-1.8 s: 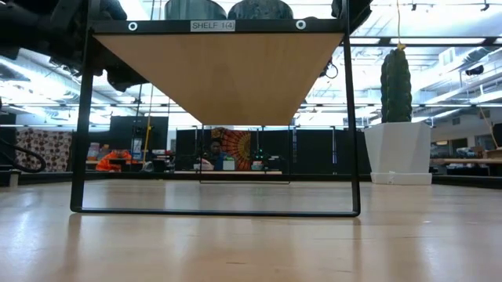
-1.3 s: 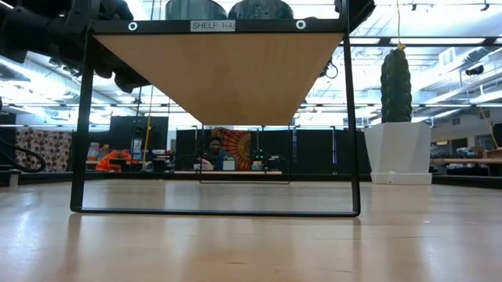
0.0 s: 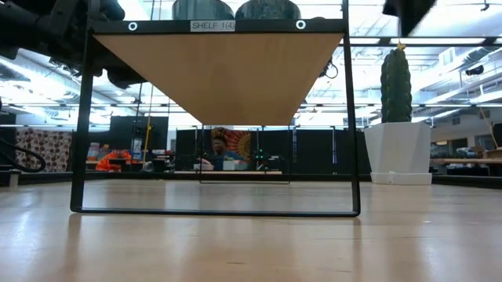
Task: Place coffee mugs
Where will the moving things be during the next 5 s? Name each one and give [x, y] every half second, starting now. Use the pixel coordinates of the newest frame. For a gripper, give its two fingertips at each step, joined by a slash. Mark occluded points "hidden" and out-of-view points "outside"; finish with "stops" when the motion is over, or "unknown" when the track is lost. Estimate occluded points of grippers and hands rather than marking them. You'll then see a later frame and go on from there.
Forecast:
light green mug: hidden hidden hidden hidden hidden hidden hidden hidden hidden [495, 106] [467, 69]
robot's left gripper: [165, 76]/[157, 64] [151, 80]/[140, 71] [149, 75]/[136, 62] [146, 73]/[130, 57] [144, 73]/[126, 54] [144, 73]/[126, 54] [144, 73]/[126, 54] [143, 72]/[124, 53] [143, 72]/[124, 53] [141, 76]/[123, 55] [139, 79]/[122, 57]
robot's right gripper: [423, 9]/[405, 36] outside outside outside outside outside outside outside outside outside outside

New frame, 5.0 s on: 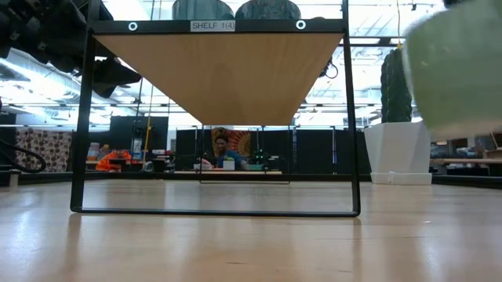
light green mug: [467, 69] [355, 14] [296, 4] [289, 5] stops
robot's left gripper: [139, 79]/[122, 57] [139, 80]/[122, 58] [139, 81]/[122, 58] [137, 86]/[121, 64] [136, 86]/[120, 64] [131, 90]/[114, 66] [134, 92]/[119, 69] [128, 94]/[114, 70] [88, 80]/[79, 53] outside outside
robot's right gripper: outside [414, 1]/[408, 8] [349, 5]/[346, 12] [344, 16]/[340, 23] [344, 9]/[334, 27] outside/[333, 2] outside/[361, 11] [387, 50]/[376, 65] [395, 61]/[383, 73] [390, 57]/[375, 67] [367, 59]/[355, 64]

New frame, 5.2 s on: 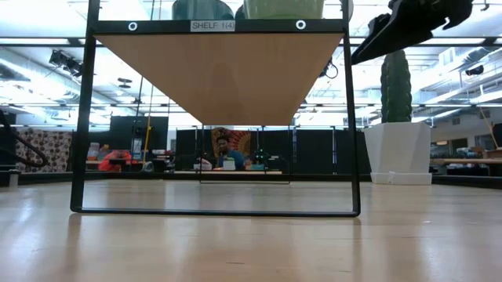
purple mug: hidden hidden hidden hidden hidden hidden hidden [4, 80] [15, 58] [44, 28] [84, 17]
robot's left gripper: outside outside outside outside outside outside outside outside outside outside [37, 22]/[31, 19]
robot's right gripper: [359, 59]/[349, 63] [352, 57]/[342, 62] [352, 57]/[341, 62] [350, 55]/[340, 60] [350, 53]/[340, 60] [350, 52]/[341, 60] [354, 50]/[342, 60] [360, 43]/[347, 58] stops

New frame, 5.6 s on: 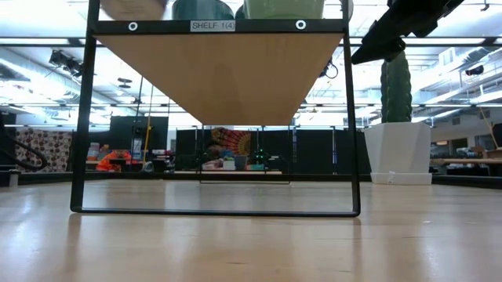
purple mug: [133, 3] [177, 4] [185, 5] [192, 5] [197, 5] stops
robot's left gripper: outside [141, 4]/[138, 0] [150, 21]/[147, 17] [155, 27]/[151, 22] [158, 21]/[145, 3] outside outside [125, 23]/[109, 1] [117, 35]/[108, 24] [111, 34]/[102, 24] [111, 34]/[102, 24]
robot's right gripper: [363, 44]/[351, 61] [363, 42]/[351, 60] [363, 42]/[351, 59] [366, 37]/[353, 56] [367, 37]/[354, 56] [376, 15]/[360, 36] [382, 23]/[370, 41] [377, 35]/[374, 43] [382, 42]/[382, 43] [386, 35]/[385, 37] [386, 35]/[385, 37]

